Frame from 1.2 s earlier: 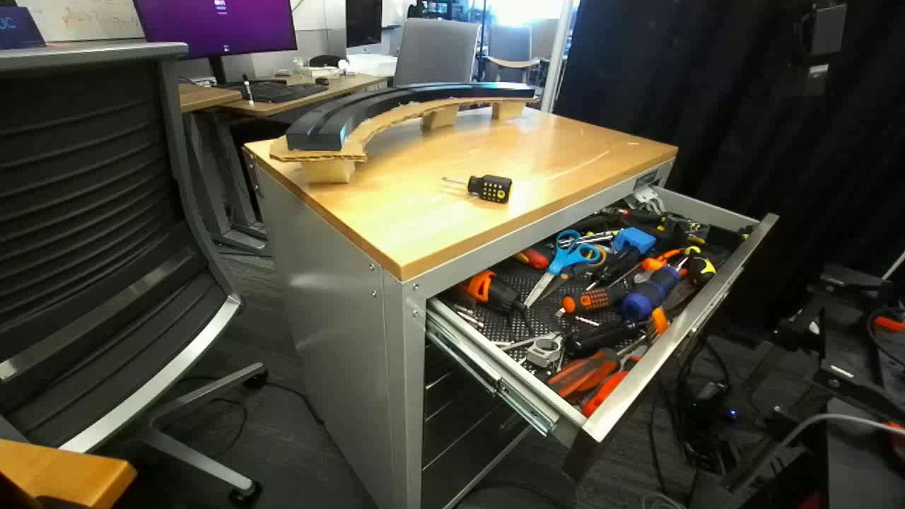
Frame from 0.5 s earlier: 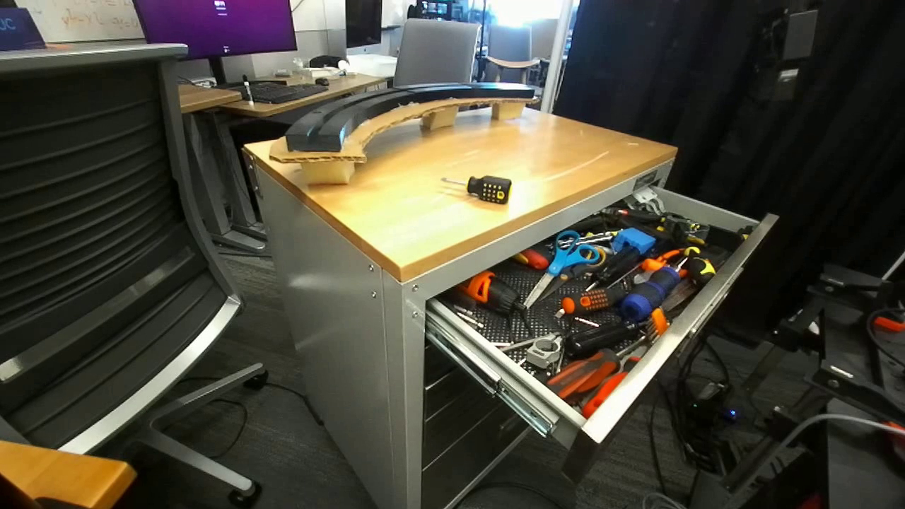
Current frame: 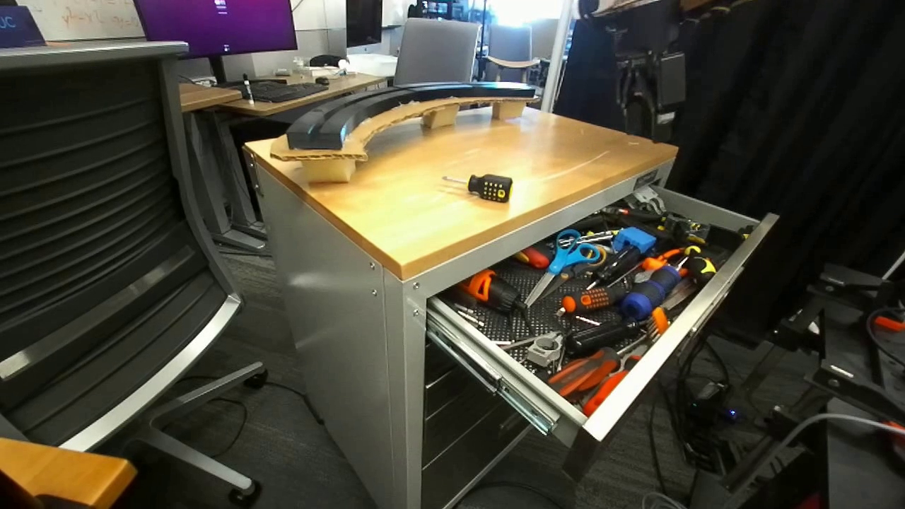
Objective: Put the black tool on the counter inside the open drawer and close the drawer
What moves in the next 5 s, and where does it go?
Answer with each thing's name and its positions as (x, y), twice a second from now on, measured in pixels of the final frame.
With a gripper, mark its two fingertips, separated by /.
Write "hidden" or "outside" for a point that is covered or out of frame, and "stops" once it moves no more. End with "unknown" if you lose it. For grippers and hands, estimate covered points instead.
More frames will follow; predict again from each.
black stubby screwdriver: (484, 188) (484, 188) (484, 188) (484, 187) (498, 186) (548, 184) (583, 193) (605, 249) stops
gripper: (634, 135)/(661, 143) (542, 173)/(561, 192) (509, 178)/(517, 204) (493, 188)/(494, 213) (502, 189)/(505, 200) (555, 185)/(566, 192) (581, 187)/(599, 190) (605, 186)/(651, 190) (675, 165)/(717, 171) (748, 190)/(775, 197) (791, 225)/(795, 237)

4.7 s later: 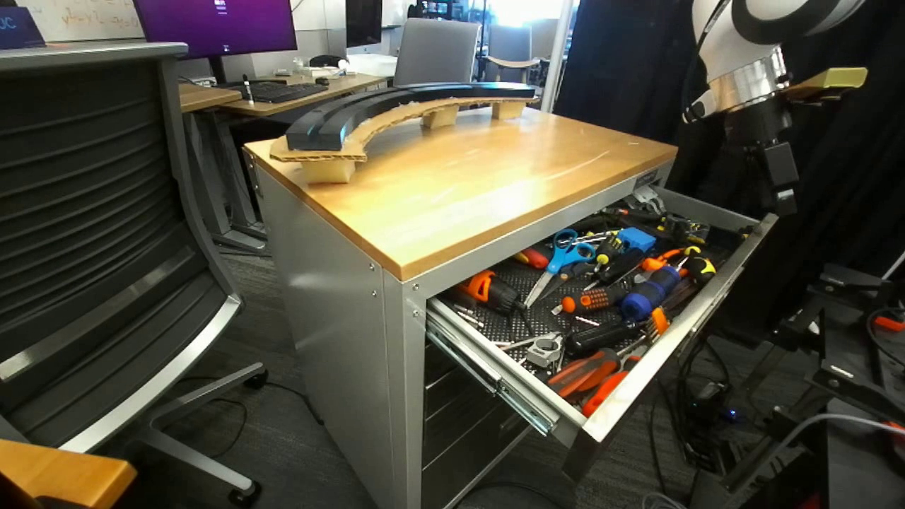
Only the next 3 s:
black stubby screwdriver: (607, 253) (607, 253) (595, 247) (566, 235) hidden hidden hidden
metal tool drawer: (601, 301) (601, 301) (585, 293) (546, 275) (512, 258) (495, 249) (493, 249)
gripper: (770, 206)/(788, 215) (802, 241)/(795, 251) (760, 245)/(752, 248) (709, 231)/(707, 232) (657, 216)/(656, 218) (639, 204)/(637, 206) (652, 200)/(645, 218)

